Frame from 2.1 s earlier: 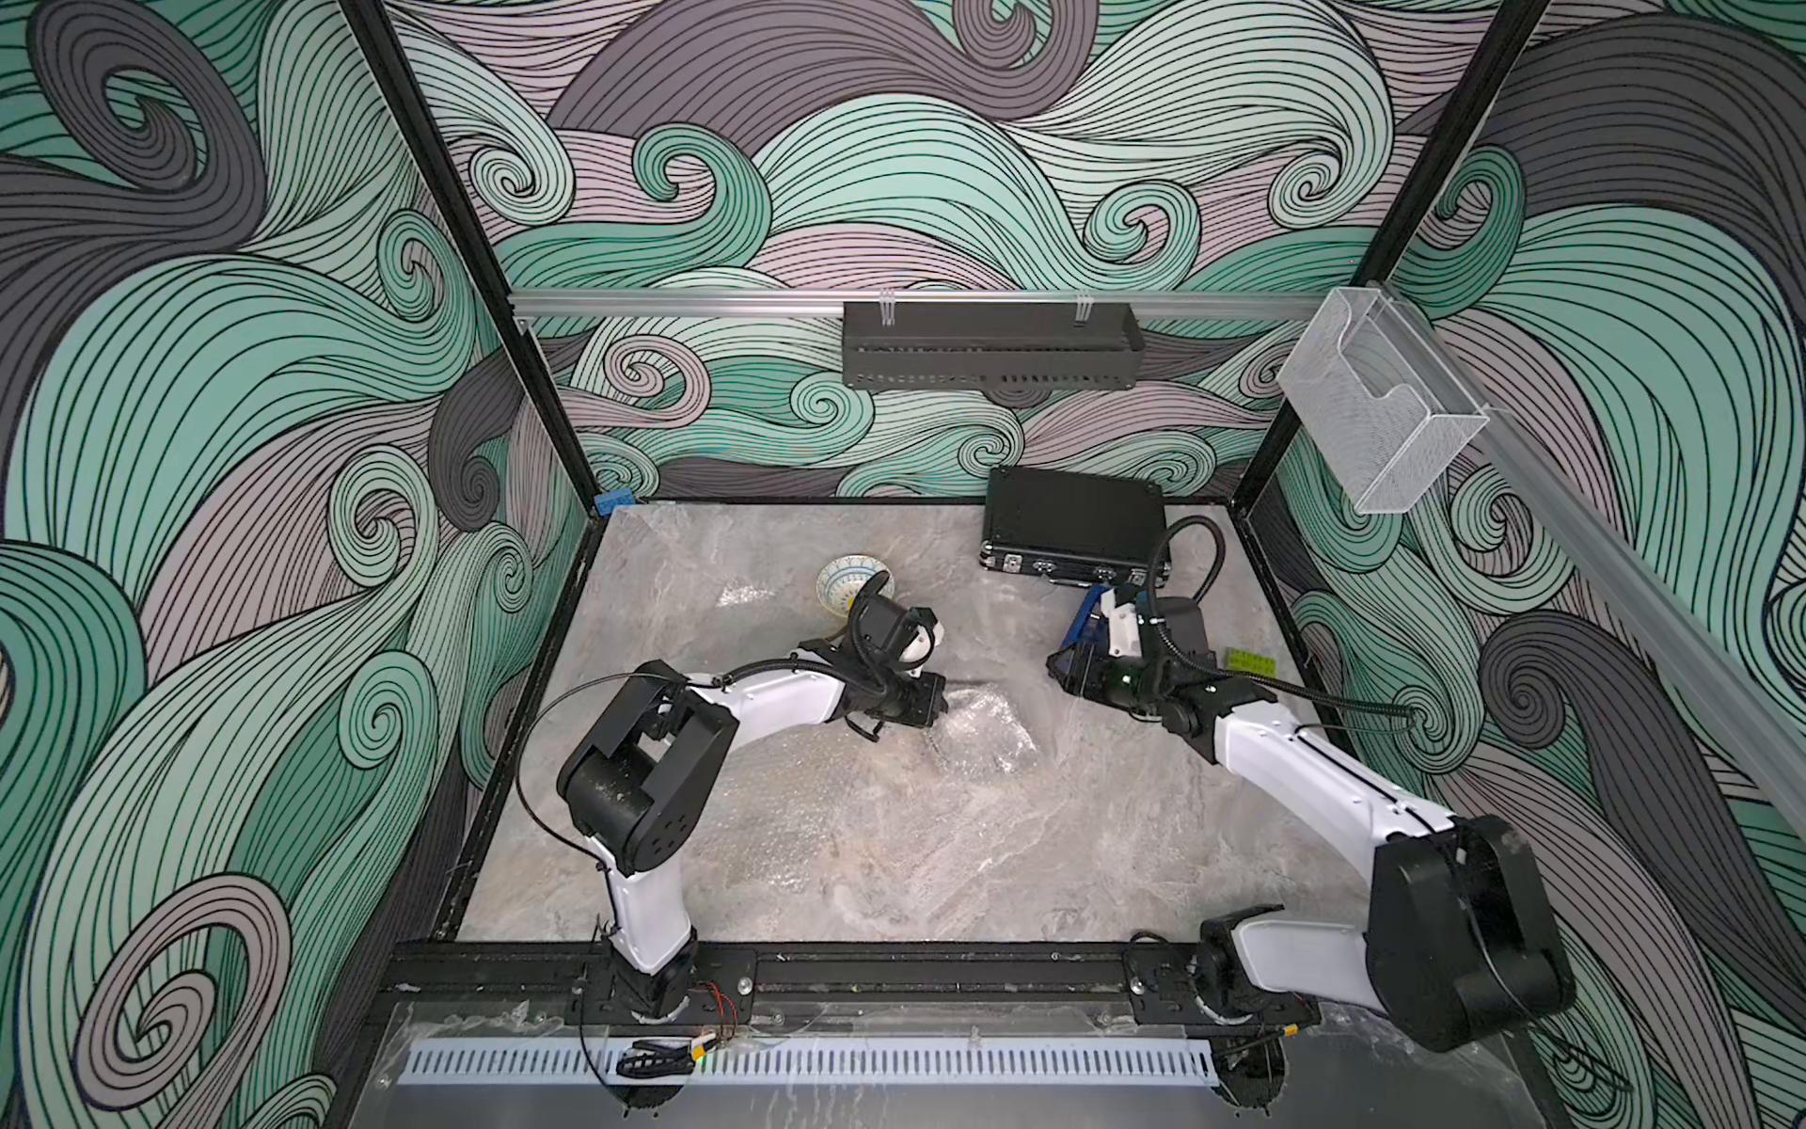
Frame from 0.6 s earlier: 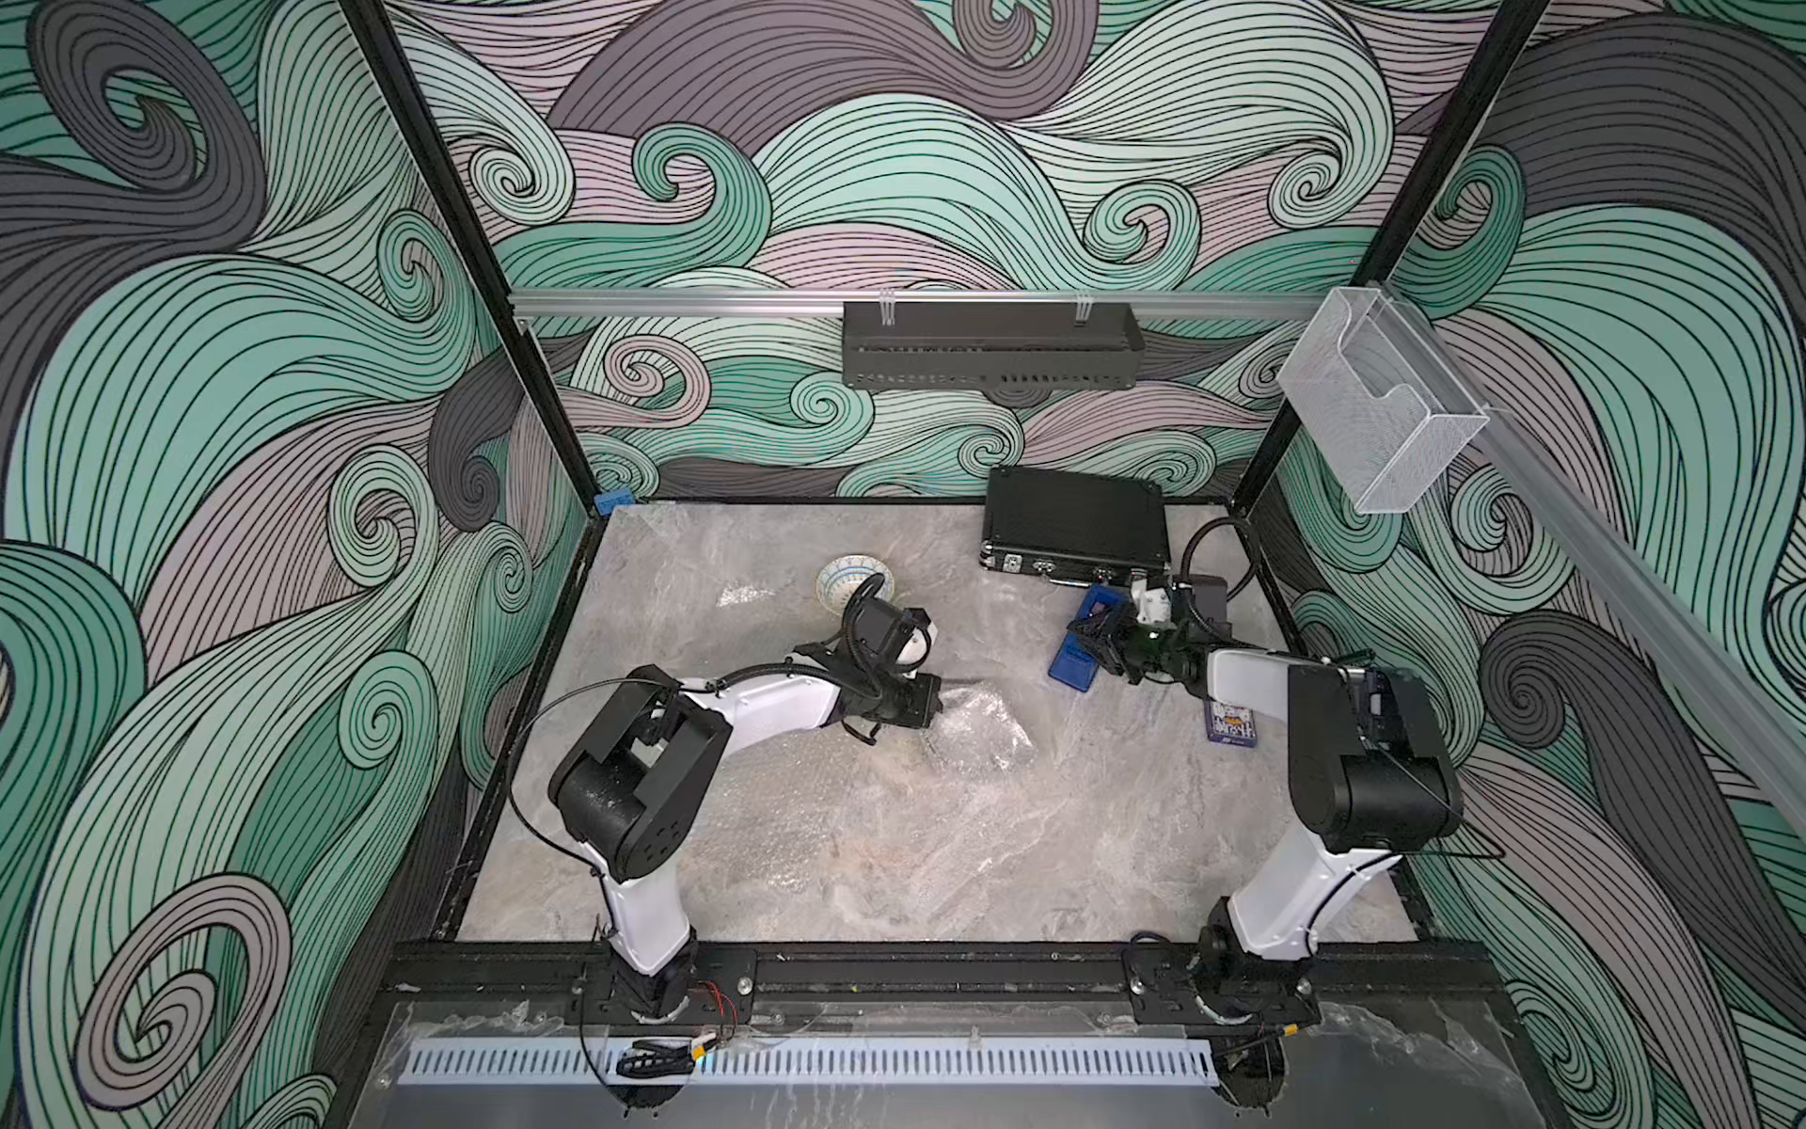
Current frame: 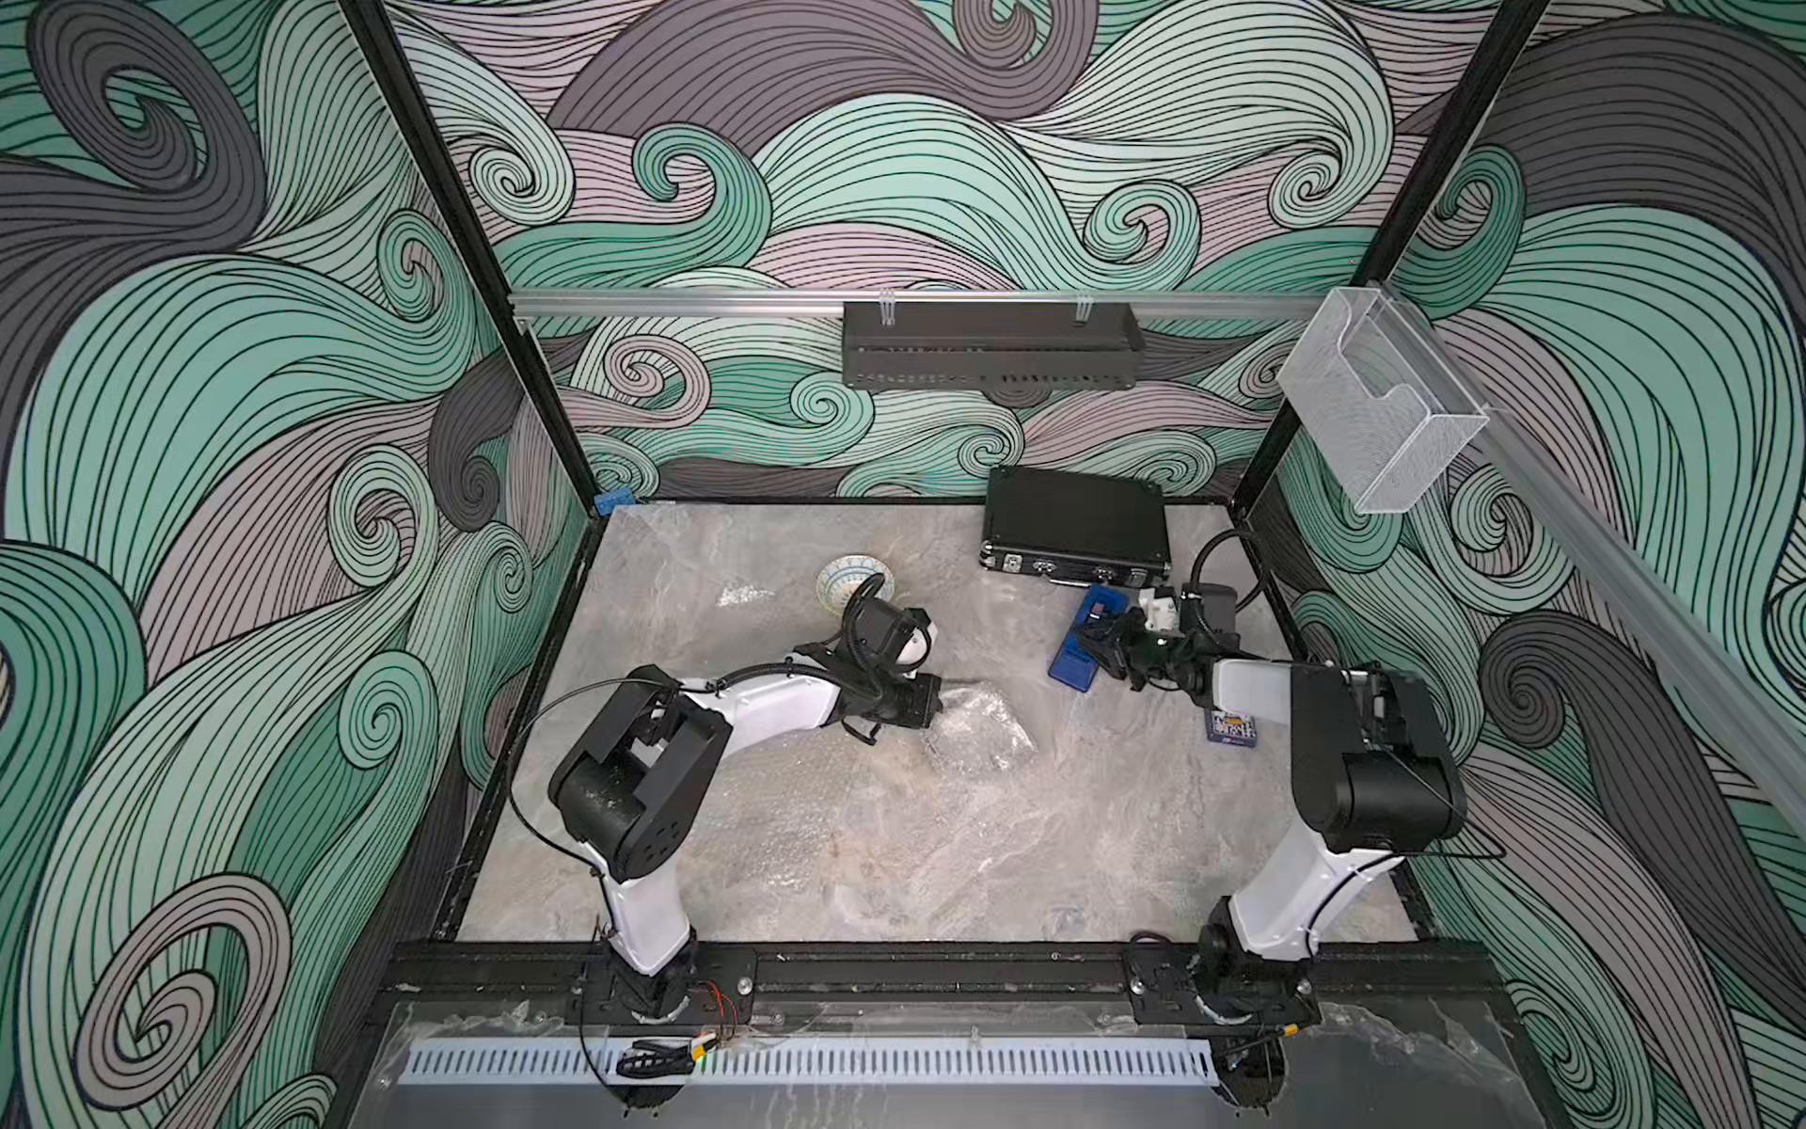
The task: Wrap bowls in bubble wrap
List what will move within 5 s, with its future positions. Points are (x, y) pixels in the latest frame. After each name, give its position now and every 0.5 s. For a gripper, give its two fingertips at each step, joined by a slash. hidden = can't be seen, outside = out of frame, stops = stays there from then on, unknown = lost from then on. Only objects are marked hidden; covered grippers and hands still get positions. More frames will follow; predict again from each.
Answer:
robot's right gripper: (1074, 630)/(1078, 640) (1076, 637)/(1076, 637) (1085, 618)/(1085, 618) (1072, 642)/(1072, 642) (1051, 704)/(1051, 704) (1069, 715)/(1069, 715) (1071, 733)/(1071, 733) (1076, 729)/(1076, 730) (998, 684)/(998, 684) (953, 691)/(953, 691) (945, 699)/(945, 699)

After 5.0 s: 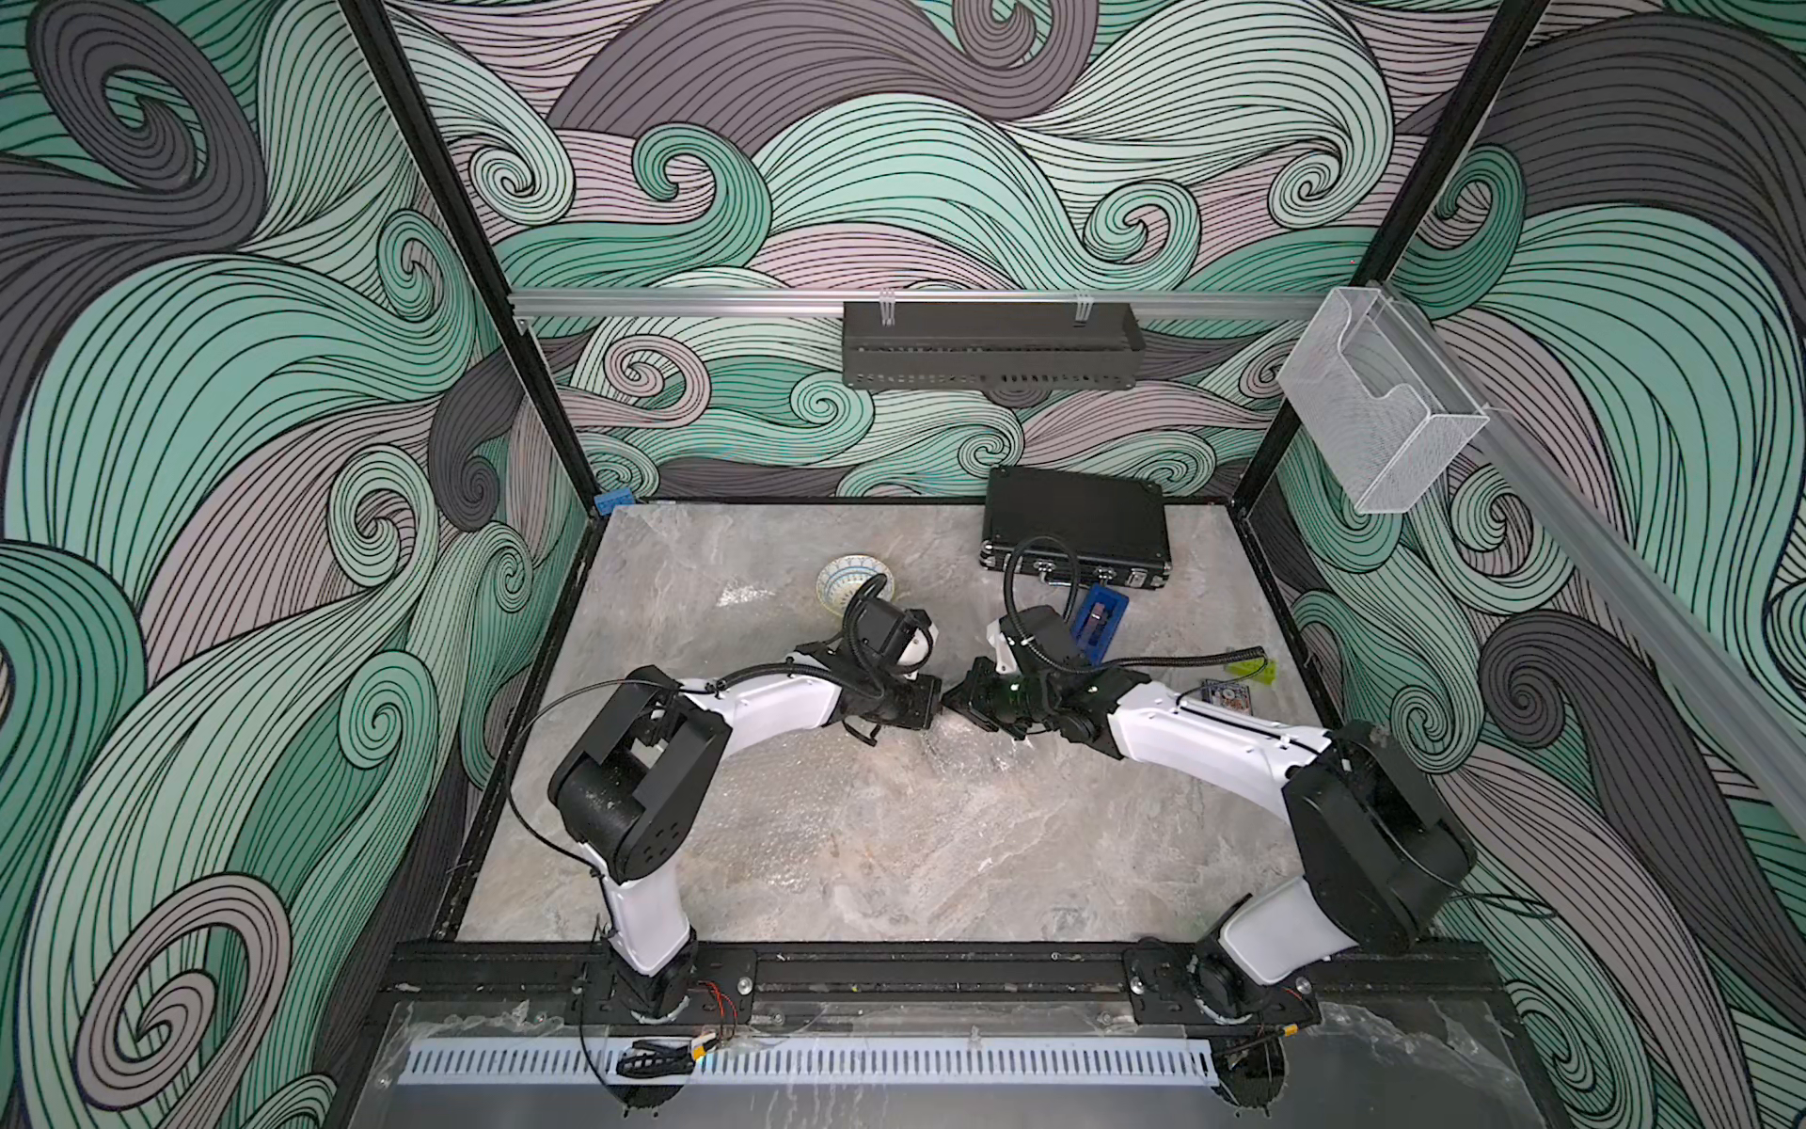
robot's right gripper: (944, 701)/(945, 701) (937, 705)/(937, 705) (936, 724)/(936, 724) (934, 729)/(934, 729) (935, 730)/(935, 730) (936, 733)/(936, 733) (938, 736)/(938, 736) (937, 737)/(937, 737) (936, 739)/(936, 739) (931, 735)/(944, 744) (931, 732)/(950, 746)

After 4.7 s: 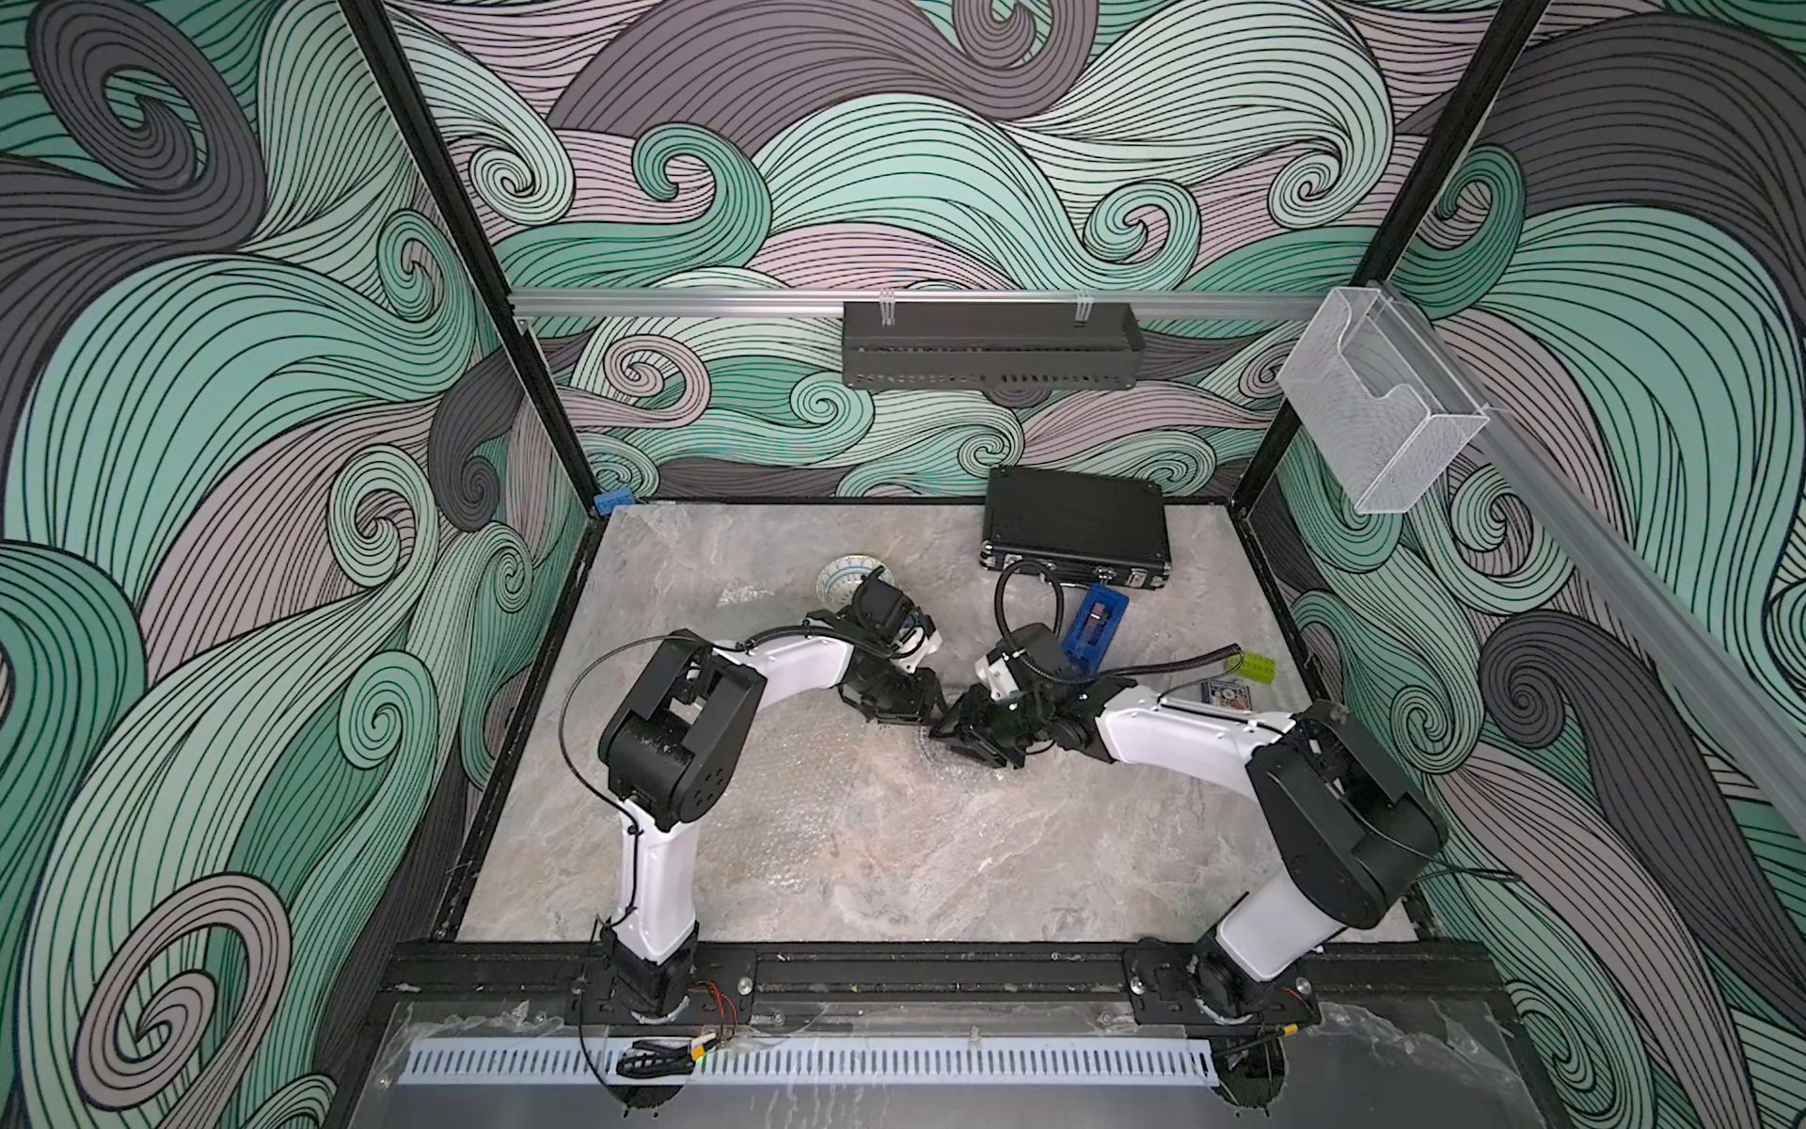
bubble-wrapped bowl: (979, 731) (979, 731) (979, 731) (979, 731) (979, 731) (979, 731) (979, 731) (979, 731) (979, 731) (979, 717) (990, 632)
robot's left gripper: (929, 723)/(950, 725) (931, 727)/(951, 728) (931, 727)/(951, 729) (932, 727)/(952, 729) (932, 727)/(952, 728) (932, 728)/(951, 730) (932, 728)/(952, 730) (932, 728)/(952, 730) (932, 729)/(950, 731) (937, 710)/(945, 710) (957, 634)/(963, 633)
robot's right gripper: (931, 734)/(947, 746) (930, 723)/(949, 737) (944, 719)/(954, 725) (958, 713)/(958, 713) (960, 704)/(960, 704) (959, 707)/(959, 707) (965, 706)/(965, 706) (947, 740)/(947, 740) (947, 747)/(951, 747) (1035, 724)/(1041, 724) (1059, 753)/(1064, 754)

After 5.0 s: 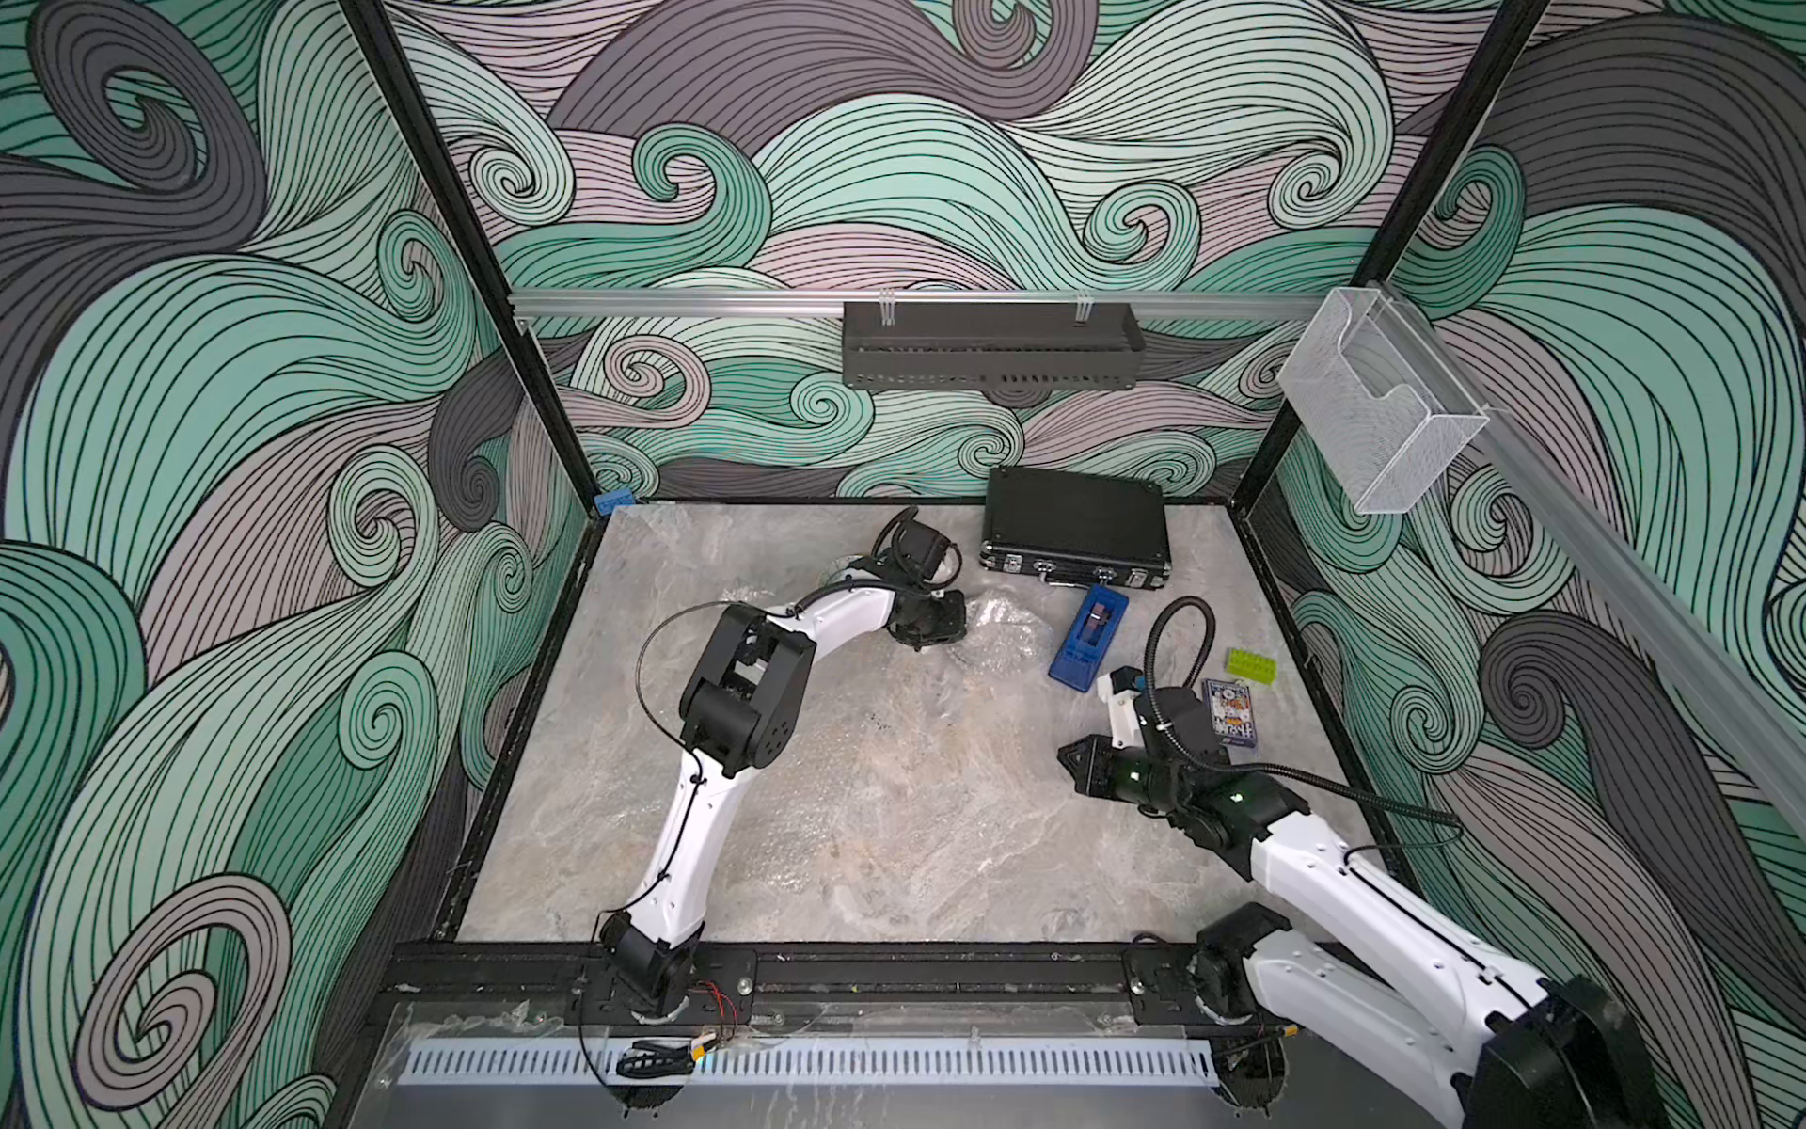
bubble-wrapped bowl: (990, 632) (962, 601) stops
robot's left gripper: (957, 634)/(963, 633) (927, 606)/(936, 604) (914, 607)/(938, 602) (872, 577)/(903, 570) (868, 587)/(899, 580) (847, 606)/(870, 601) (888, 610)/(904, 605) (917, 593)/(920, 592) (923, 587)/(925, 586) (934, 572)/(935, 571) (938, 574)/(940, 574)
robot's right gripper: (1059, 753)/(1064, 754) (1058, 754)/(1063, 755) (1057, 756)/(1062, 757) (1056, 754)/(1061, 755) (1032, 722)/(1040, 723) (940, 604)/(941, 604) (959, 587)/(959, 587) (959, 575)/(959, 575) (956, 579)/(956, 579) (956, 580)/(956, 580) (965, 558)/(968, 559)

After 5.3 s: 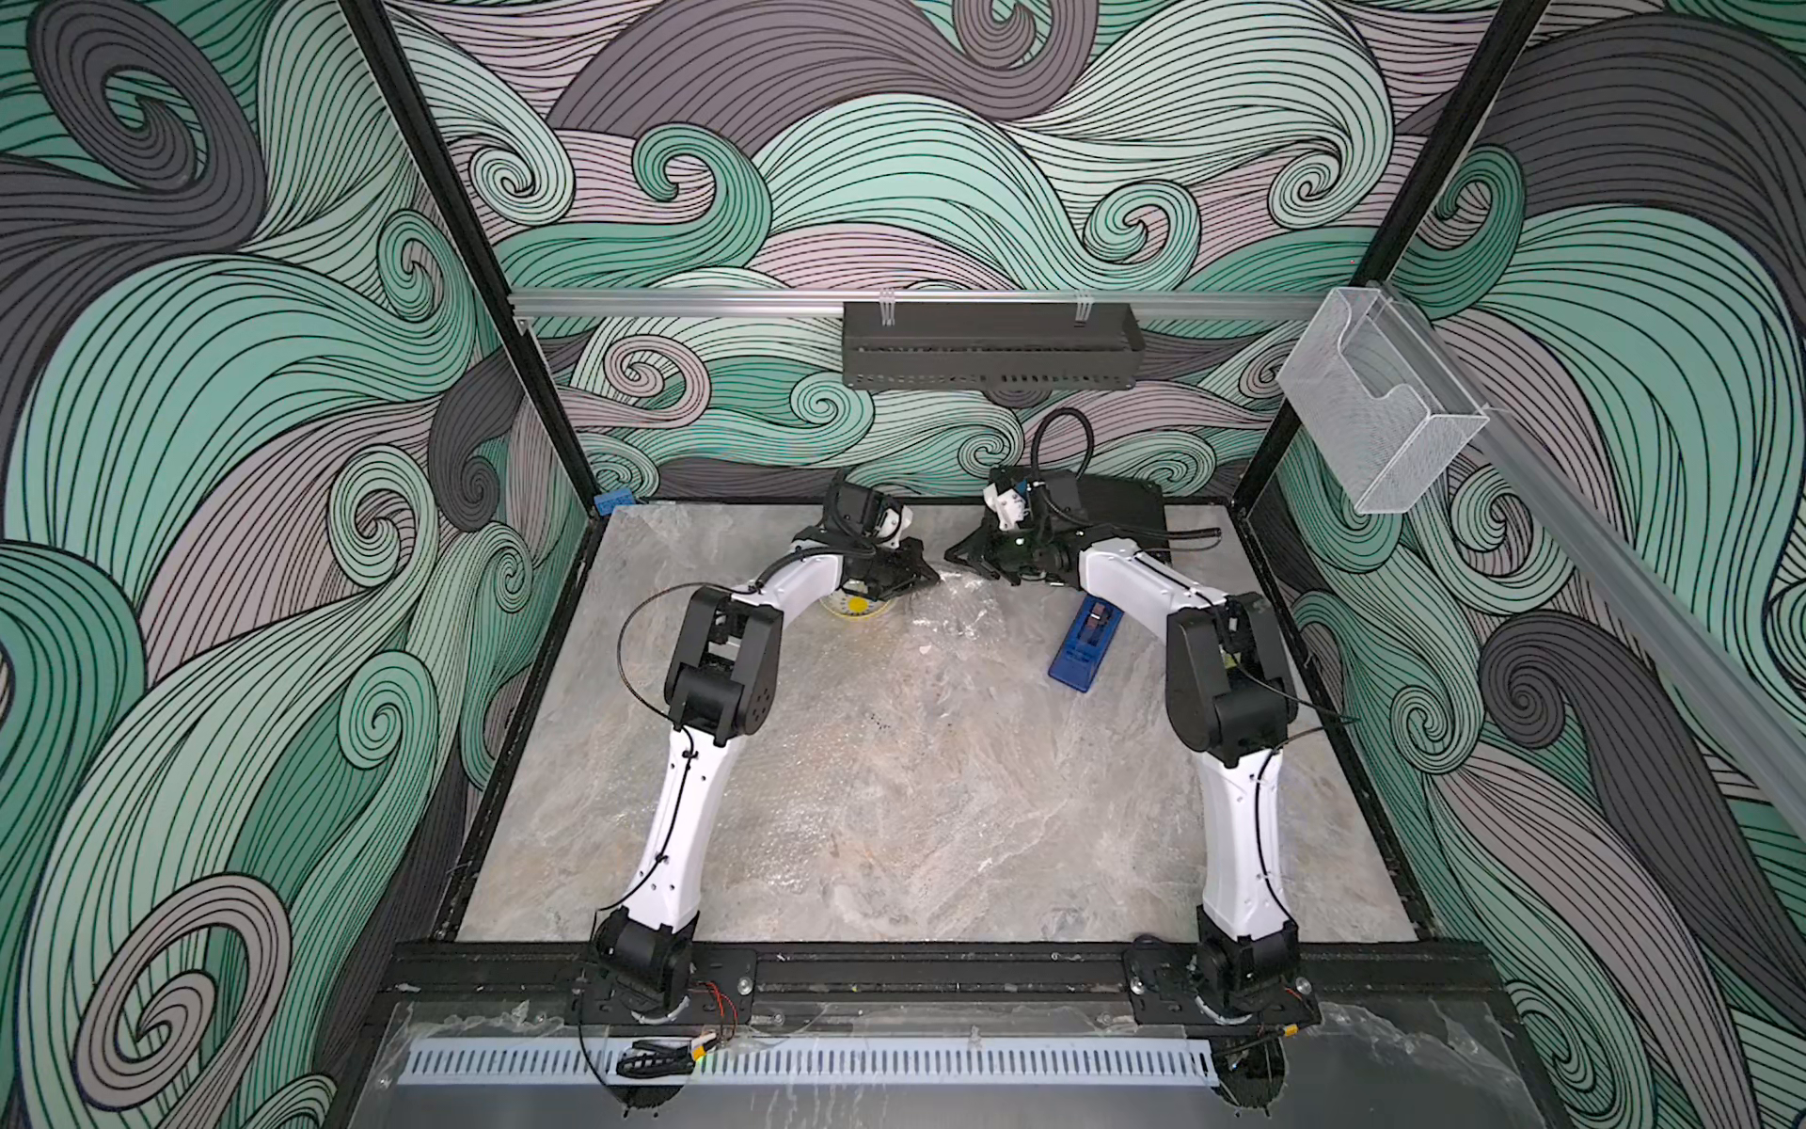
robot's right gripper: (949, 554)/(949, 554) (952, 587)/(952, 587) (956, 588)/(956, 588) (940, 579)/(940, 579) (943, 590)/(943, 590) (944, 591)/(944, 591) (944, 591)/(944, 591) (946, 594)/(946, 594) (973, 564)/(978, 567) (947, 576)/(949, 578) (977, 571)/(981, 574)

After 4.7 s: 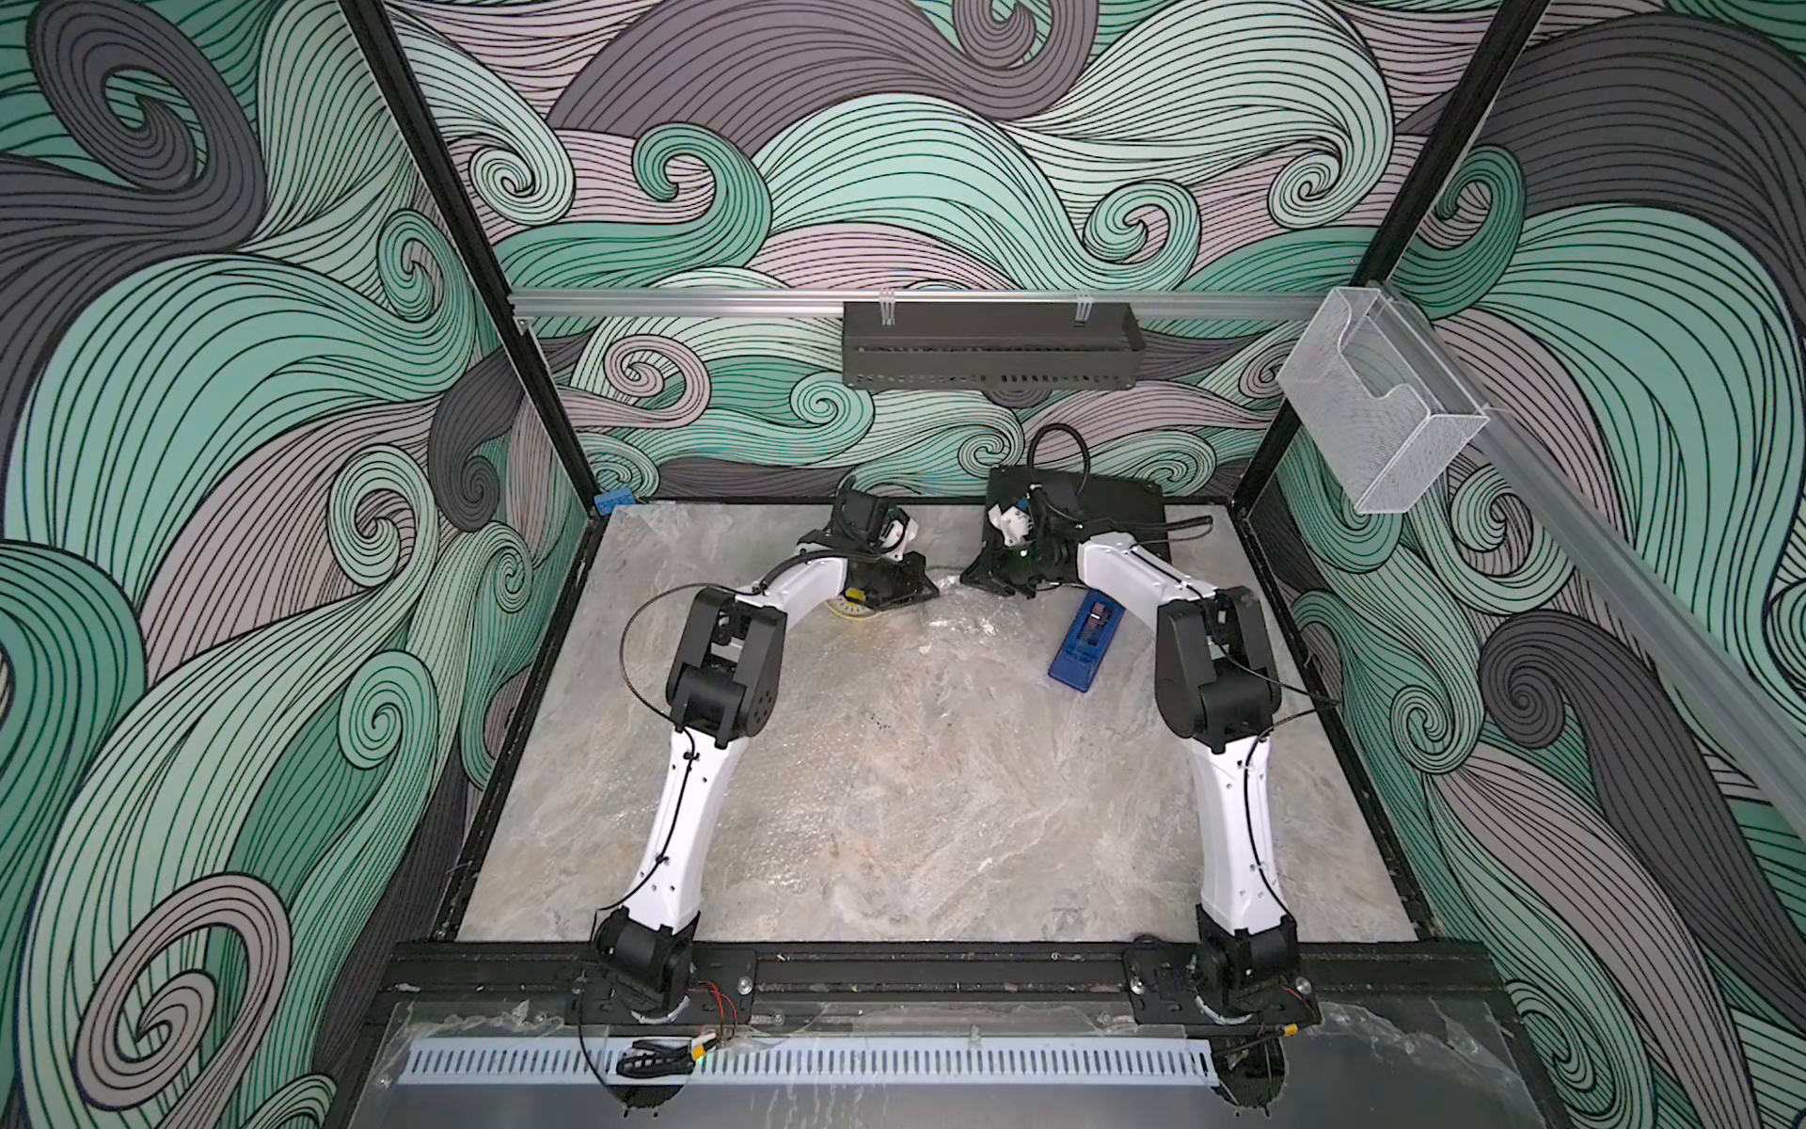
bubble-wrapped bowl: (965, 610) (965, 612) (959, 624) (949, 669) (939, 726) stops
robot's left gripper: (935, 596)/(938, 595) (935, 597)/(937, 596) (926, 616)/(929, 616) (916, 647)/(918, 646) (898, 708)/(900, 708) (900, 711)/(903, 710) (881, 710)/(918, 704) (897, 723)/(899, 722) stops
robot's right gripper: (963, 577)/(966, 579) (989, 563)/(996, 567) (1004, 548)/(1013, 554) (972, 607)/(978, 610) (936, 711)/(940, 711) (924, 731)/(926, 731) (918, 734)/(919, 734) (917, 732)/(922, 732) (947, 705)/(960, 706) (1067, 652)/(1089, 664) (1080, 623)/(1098, 641)

